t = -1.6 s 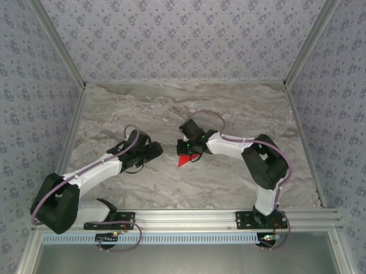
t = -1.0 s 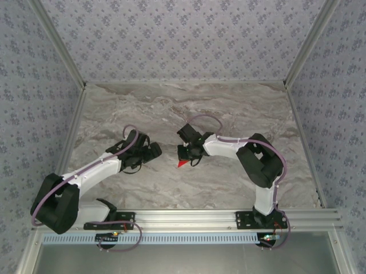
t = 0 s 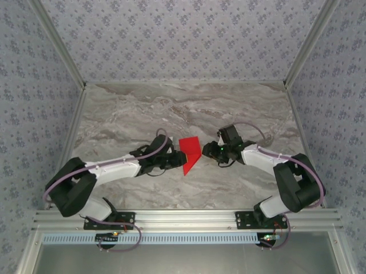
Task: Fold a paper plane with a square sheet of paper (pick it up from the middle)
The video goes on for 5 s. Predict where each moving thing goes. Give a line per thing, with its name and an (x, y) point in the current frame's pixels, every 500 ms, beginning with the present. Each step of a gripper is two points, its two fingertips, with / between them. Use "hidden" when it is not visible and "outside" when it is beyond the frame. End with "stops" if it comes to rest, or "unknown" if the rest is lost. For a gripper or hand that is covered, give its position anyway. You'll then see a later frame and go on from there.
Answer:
red folded paper: (190, 153) (190, 153) (190, 152) (190, 152) (188, 149) (186, 143) (190, 149) (192, 151) (193, 152) (197, 154) (199, 155)
robot's left gripper: (180, 161)/(185, 159) (185, 159)/(187, 158) (184, 159)/(186, 158) (182, 159)/(183, 158) (173, 152)/(178, 151) (155, 147)/(168, 146) (162, 152)/(175, 156) (178, 157)/(187, 166) (184, 156)/(189, 162) (187, 157)/(188, 159) (189, 162)/(189, 163)
robot's right gripper: (203, 153)/(209, 156) (199, 156)/(204, 159) (194, 154)/(198, 157) (191, 154)/(193, 155) (189, 151)/(190, 151) (186, 141)/(186, 141) (190, 150)/(191, 151) (193, 154)/(194, 154) (194, 154)/(195, 154) (194, 152)/(198, 156) (204, 141)/(212, 149)

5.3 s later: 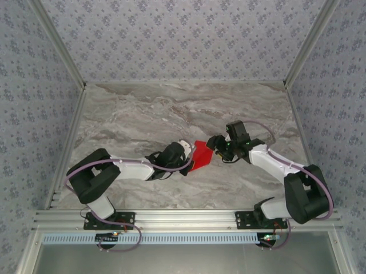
red folded paper: (200, 155) (201, 156) (201, 157) (201, 157) (197, 157) (185, 139) (194, 152) (196, 154) (198, 155) stops
robot's left gripper: (193, 162)/(193, 162) (195, 161)/(195, 161) (195, 163)/(196, 163) (195, 163)/(197, 163) (187, 159)/(188, 159) (174, 144)/(175, 144) (182, 159)/(183, 160) (187, 161)/(188, 162) (190, 162)/(191, 163) (195, 164)/(196, 164) (195, 162)/(195, 162)
robot's right gripper: (208, 146)/(216, 153) (203, 150)/(209, 154) (200, 153)/(206, 157) (199, 153)/(205, 157) (200, 147)/(206, 151) (204, 145)/(211, 149) (205, 146)/(212, 150) (202, 151)/(208, 155) (201, 152)/(207, 155) stops

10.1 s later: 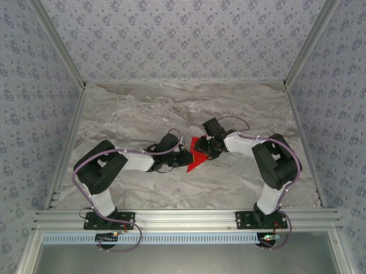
robot's right gripper: (198, 152)/(205, 155) (198, 152)/(205, 155) (198, 153)/(205, 156) (198, 153)/(205, 156) (198, 154)/(206, 156) (198, 154)/(206, 156) (198, 154)/(206, 156) (199, 152)/(207, 155) (200, 154)/(202, 154) (196, 157)/(196, 157) (199, 155)/(199, 155)

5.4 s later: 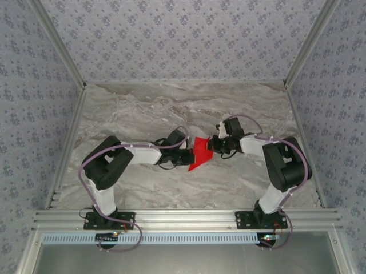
robot's right gripper: (207, 148)/(207, 148) (198, 153)/(198, 153) (212, 137)/(213, 137) (200, 144)/(200, 144) (204, 141)/(204, 141) (210, 132)/(211, 132) (207, 141)/(207, 141) (211, 135)/(211, 135) (202, 140)/(202, 140) (198, 150)/(198, 150) (197, 150)/(198, 150)

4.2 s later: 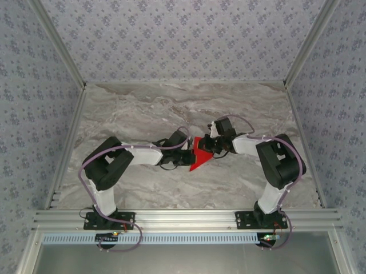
robot's left gripper: (194, 162)/(194, 162) (192, 163)/(193, 163) (194, 164)/(196, 164) (193, 168)/(194, 167) (195, 167)/(197, 166) (194, 169)/(196, 169) (194, 170)/(196, 169) (193, 173)/(195, 172) (192, 175)/(193, 174) (193, 164)/(193, 164) (196, 164)/(196, 164)

